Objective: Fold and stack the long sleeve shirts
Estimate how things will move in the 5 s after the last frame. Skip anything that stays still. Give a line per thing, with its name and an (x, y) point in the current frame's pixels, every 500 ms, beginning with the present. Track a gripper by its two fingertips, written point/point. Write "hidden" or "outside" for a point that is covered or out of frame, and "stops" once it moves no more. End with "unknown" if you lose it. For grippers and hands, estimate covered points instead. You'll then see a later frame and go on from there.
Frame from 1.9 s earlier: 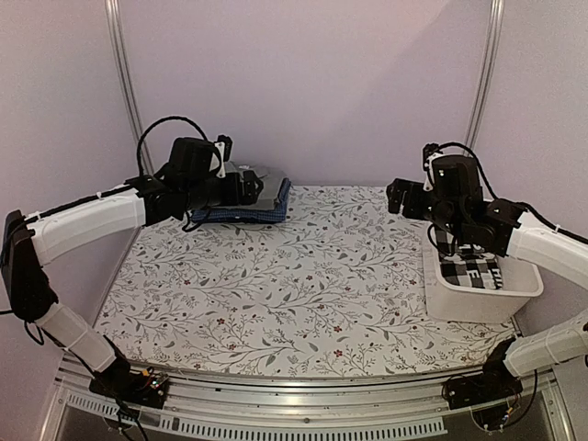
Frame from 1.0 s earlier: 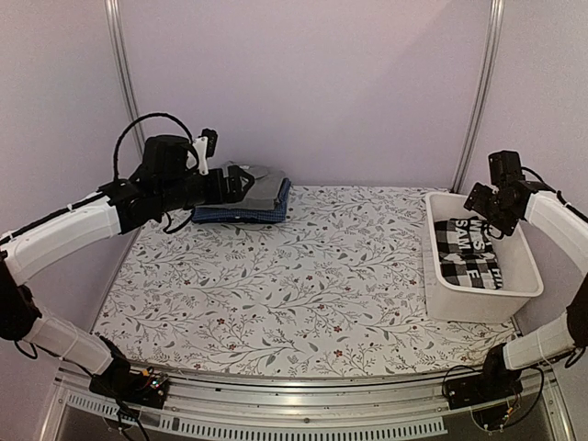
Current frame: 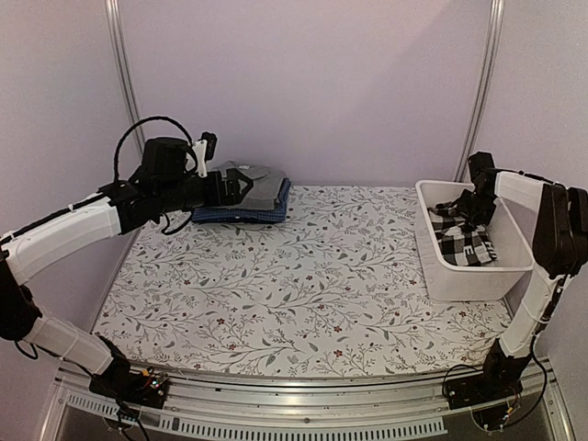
black and white plaid shirt: (461, 235) (427, 183) (319, 254) (299, 280) (299, 280) (315, 293) (328, 303) (329, 303) (333, 303) (333, 303) (321, 291)
robot's left gripper: (219, 187)/(251, 183) (218, 173)/(250, 169) (212, 170)/(244, 165) (224, 213)/(251, 210) (233, 258)/(259, 256) (285, 283)/(288, 283) (260, 239)/(275, 236) (259, 232)/(277, 224) (269, 246)/(285, 233) (277, 248)/(286, 233) (279, 224)/(279, 224)
robot's right gripper: (468, 217)/(468, 217) (434, 114)/(434, 114) (339, 149)/(352, 148) (334, 218)/(362, 214) (328, 238)/(354, 234) (331, 242)/(355, 238) (321, 254)/(350, 246) (288, 292)/(321, 279) (313, 298)/(316, 297) (316, 296)/(316, 296) (313, 281)/(313, 281)

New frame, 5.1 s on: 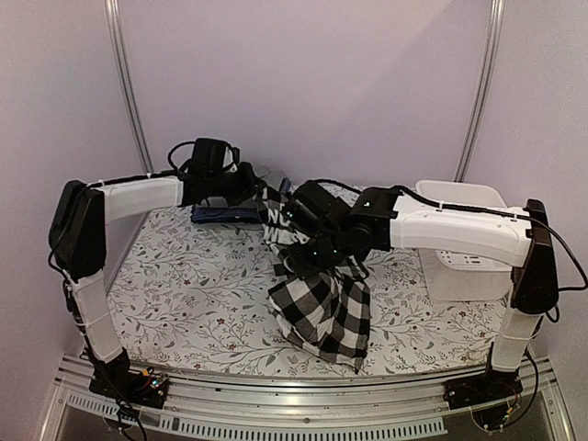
black and white plaid shirt: (318, 288) (235, 203) (277, 266) (286, 279) (286, 279) (286, 279) (287, 279) (288, 276) (288, 276) (291, 275) (293, 272)
robot's left gripper: (263, 185)/(263, 185) (219, 64)/(219, 64) (308, 185)/(319, 185) (209, 176)/(230, 171) (175, 237)/(195, 228) (192, 248)/(207, 239) (225, 225)/(225, 224) (281, 176)/(281, 176) (288, 177)/(291, 176) (192, 226)/(205, 217) (196, 243)/(210, 236)
robot's right gripper: (300, 263)/(300, 263) (248, 211)/(248, 211) (341, 278)/(352, 278) (334, 247)/(359, 246) (327, 248)/(353, 244) (324, 244)/(350, 240) (323, 242)/(348, 238) (298, 208)/(331, 200) (307, 182)/(313, 181) (367, 161)/(367, 161) (374, 152)/(374, 152)

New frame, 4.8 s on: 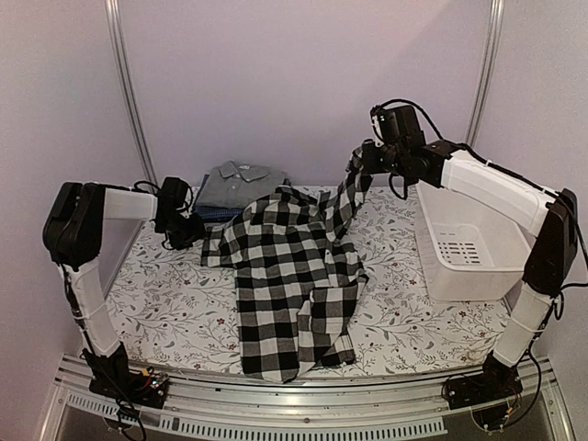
black and white plaid shirt: (293, 272) (294, 271) (276, 252) (276, 262) (277, 264) (277, 265) (280, 265) (285, 265) (285, 270) stops
robot's left gripper: (192, 244)/(207, 237) (211, 239)/(212, 239) (178, 189)/(178, 189) (175, 220)/(195, 215) (204, 296)/(225, 292) (258, 284)/(280, 282) (285, 279)/(306, 281) (315, 287)/(315, 287) (348, 314)/(348, 314) (302, 299)/(319, 303) (212, 329)/(230, 326)
robot's right gripper: (372, 154)/(372, 154) (377, 146)/(377, 146) (421, 126)/(421, 126) (377, 155)/(403, 149) (354, 213)/(384, 208) (357, 251)/(383, 250) (368, 257)/(377, 258) (374, 236)/(376, 236) (359, 240)/(385, 238) (350, 299)/(376, 293) (317, 317)/(340, 310)

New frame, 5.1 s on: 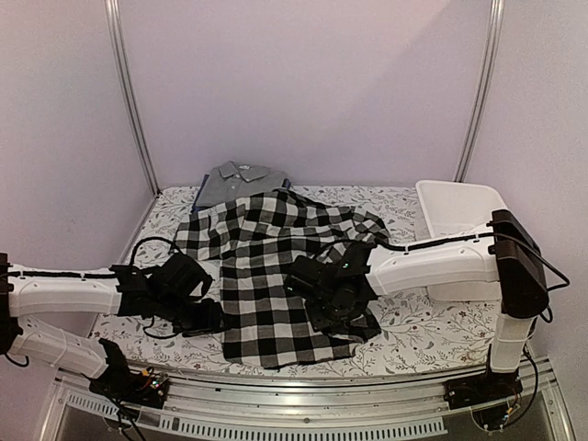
black and white plaid shirt: (285, 273) (285, 273) (285, 282) (295, 296) (296, 297) (296, 297) (297, 296) stops
robot's left gripper: (212, 330)/(230, 327) (223, 342)/(237, 340) (218, 354)/(218, 354) (195, 361)/(202, 361) (180, 290)/(198, 284) (158, 248)/(173, 237) (172, 251)/(184, 240) (182, 247)/(182, 247) (203, 203)/(203, 203) (259, 248)/(280, 249) (215, 234)/(230, 230)
robot's right gripper: (316, 319)/(339, 312) (328, 318)/(332, 317) (388, 315)/(388, 315) (406, 356)/(415, 352) (353, 297)/(382, 291) (323, 262)/(352, 257) (339, 266)/(342, 266) (396, 180)/(396, 180) (396, 177)/(409, 176) (369, 184)/(393, 181) (358, 203)/(382, 200)

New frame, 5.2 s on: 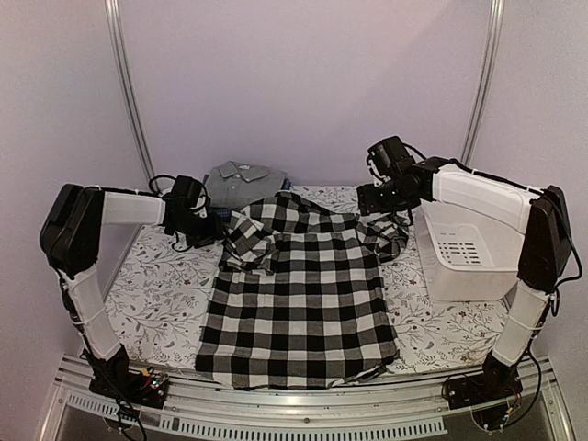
robot's left gripper: (214, 241)/(228, 236) (224, 244)/(231, 240) (231, 240)/(231, 240) (262, 228)/(262, 227) (278, 216)/(278, 216) (275, 221)/(281, 217) (235, 282)/(247, 277) (208, 359)/(221, 356) (192, 366)/(202, 363) (198, 366)/(203, 365) (214, 355)/(214, 355)
robot's right gripper: (359, 206)/(383, 203) (359, 207)/(383, 204) (347, 207)/(371, 205) (298, 218)/(323, 213) (270, 243)/(295, 235) (283, 226)/(285, 226) (289, 213)/(290, 213) (287, 204)/(288, 204) (286, 193)/(287, 192) (284, 180)/(285, 180) (287, 138)/(288, 138)

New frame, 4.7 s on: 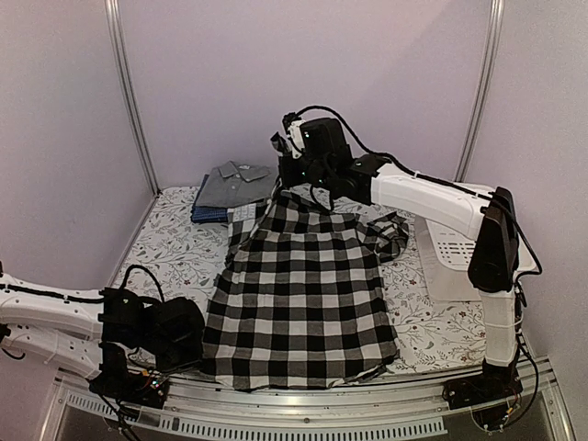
black and white plaid shirt: (302, 292) (312, 285) (317, 288) stops
robot's left gripper: (201, 366)/(201, 366) (235, 344)/(235, 344) (273, 349)/(273, 349) (286, 358)/(286, 358) (290, 363)/(294, 364) (278, 285)/(290, 284) (264, 240)/(272, 238) (273, 233)/(278, 231) (275, 230)/(281, 228) (276, 207)/(284, 205) (258, 230)/(266, 228)
robot's right gripper: (283, 162)/(284, 162) (301, 129)/(302, 129) (324, 157)/(325, 157) (345, 142)/(346, 142) (349, 157)/(350, 157) (346, 170)/(347, 170) (354, 163)/(355, 163) (361, 169)/(362, 169) (345, 190)/(351, 189) (330, 194)/(349, 191) (295, 230)/(315, 226)

